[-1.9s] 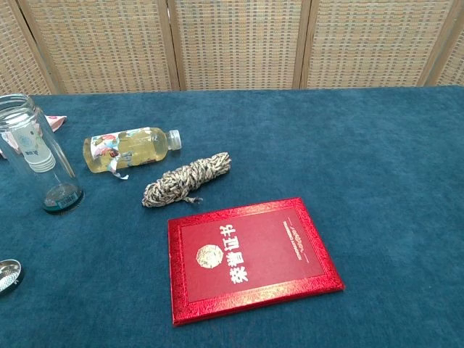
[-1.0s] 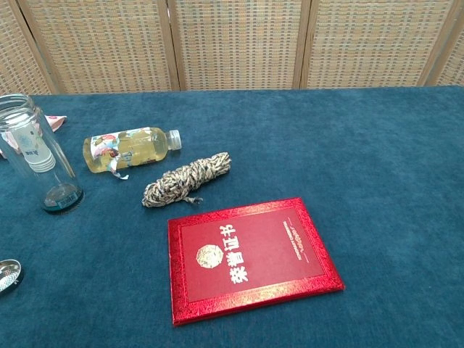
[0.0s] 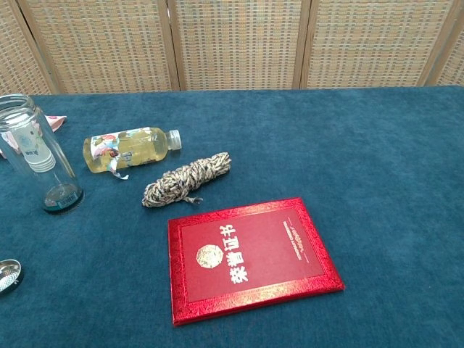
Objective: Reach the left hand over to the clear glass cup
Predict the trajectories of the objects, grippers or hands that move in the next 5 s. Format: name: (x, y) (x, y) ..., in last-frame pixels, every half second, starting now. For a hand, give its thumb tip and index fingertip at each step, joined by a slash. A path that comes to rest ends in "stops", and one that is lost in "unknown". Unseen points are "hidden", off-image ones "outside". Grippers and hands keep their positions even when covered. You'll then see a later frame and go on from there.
black five-fingered robot hand: outside outside outside (0, 257)/(0, 243) (0, 265)/(0, 250) (0, 271)/(0, 257) (0, 274)/(0, 261) (0, 277)/(1, 265) (0, 279)/(4, 268) (0, 281)/(1, 271) (0, 280)/(0, 270)

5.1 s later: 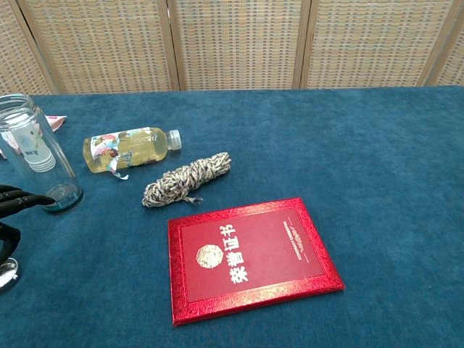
round metal tea strainer: (2, 275) (1, 253) (0, 234) hidden hidden (0, 78) (0, 88) (3, 97) (7, 104) (12, 109) (14, 111)
black five-fingered robot hand: (0, 279)/(0, 269) (0, 257)/(0, 246) (0, 202)/(0, 191) (0, 112)/(0, 102) outside (0, 83)/(0, 72) (0, 93)/(0, 83) (0, 100)/(0, 90) (0, 106)/(0, 95) (0, 101)/(1, 90) outside

